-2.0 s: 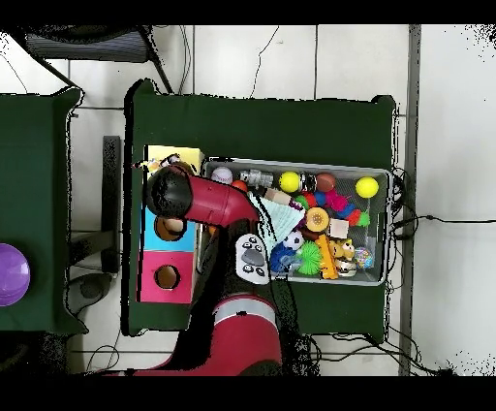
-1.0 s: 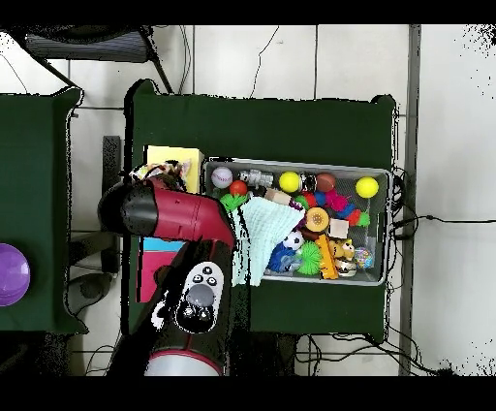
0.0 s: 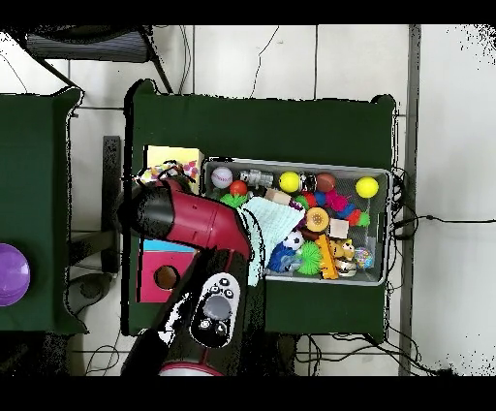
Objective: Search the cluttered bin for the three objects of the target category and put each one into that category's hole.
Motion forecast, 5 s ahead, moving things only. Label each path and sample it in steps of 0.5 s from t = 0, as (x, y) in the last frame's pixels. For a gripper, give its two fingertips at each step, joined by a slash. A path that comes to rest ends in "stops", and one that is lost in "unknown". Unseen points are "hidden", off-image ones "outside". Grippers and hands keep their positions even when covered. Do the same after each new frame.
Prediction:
multicolored dotted cloth: (166, 174) (166, 174) (166, 174) (166, 174) (166, 174) (166, 175) (166, 179) (170, 185) (177, 183) (180, 178) (177, 164)
gripper: (190, 181)/(190, 181) (193, 177)/(193, 177) (190, 173)/(190, 173) (176, 173)/(176, 173) (168, 176)/(168, 176) (153, 179)/(153, 179) (149, 189)/(149, 189) (155, 192)/(155, 192) (168, 189)/(168, 189) (176, 177)/(176, 177) (184, 150)/(184, 150)

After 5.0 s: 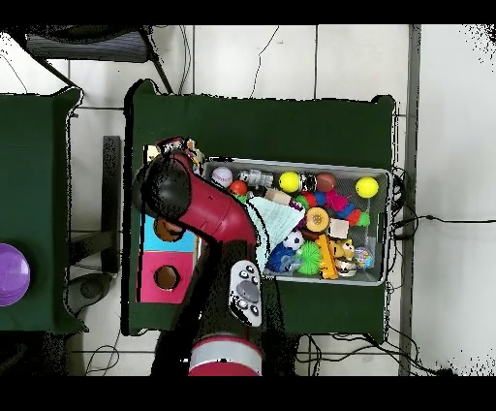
multicolored dotted cloth: (177, 164) (176, 164) (171, 175) (167, 181) (177, 178) (184, 173) (185, 171) (185, 171) stops
gripper: (184, 150)/(184, 150) (180, 145)/(180, 145) (148, 179)/(148, 179) (140, 202)/(140, 202) (154, 194)/(154, 194) (163, 174)/(163, 174) (169, 169)/(169, 169) (170, 169)/(170, 169) (175, 166)/(175, 166) (180, 169)/(180, 169) (179, 168)/(179, 168)

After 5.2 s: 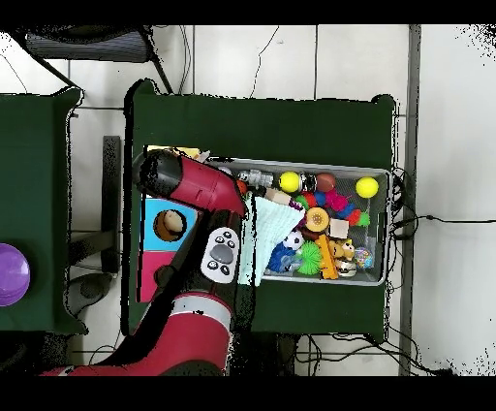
multicolored dotted cloth: (182, 168) (183, 168) (183, 168) (183, 168) (183, 168) (183, 168) (182, 169) (179, 173) (174, 174) (170, 174) (167, 175)
gripper: (179, 168)/(179, 168) (172, 172)/(172, 172) (164, 174)/(164, 174) (165, 179)/(165, 179) (182, 177)/(182, 177) (192, 177)/(192, 177) (193, 179)/(193, 179) (184, 182)/(184, 182) (178, 176)/(178, 176) (169, 171)/(169, 171) (170, 178)/(170, 178)

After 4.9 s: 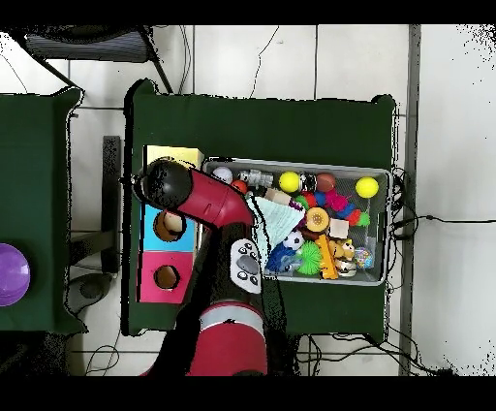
gripper: (169, 177)/(169, 177) (173, 175)/(173, 175) (174, 174)/(174, 174) (173, 178)/(173, 178) (173, 179)/(173, 179) (168, 176)/(168, 176) (161, 182)/(161, 182) (153, 201)/(153, 201) (136, 217)/(136, 217) (126, 214)/(126, 214) (124, 202)/(124, 202)

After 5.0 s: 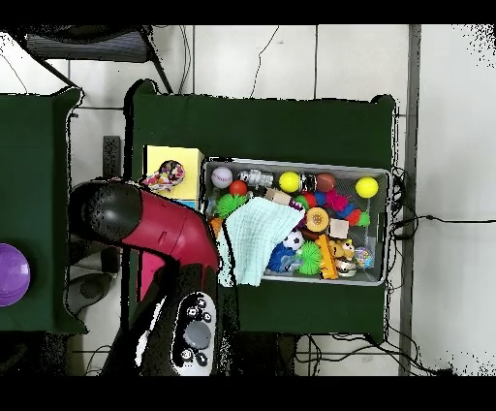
gripper: (124, 202)/(124, 202) (141, 190)/(141, 190) (148, 188)/(148, 188) (149, 184)/(149, 184) (154, 174)/(154, 174) (166, 166)/(166, 166) (173, 169)/(173, 169) (179, 172)/(179, 172) (183, 175)/(183, 175) stops

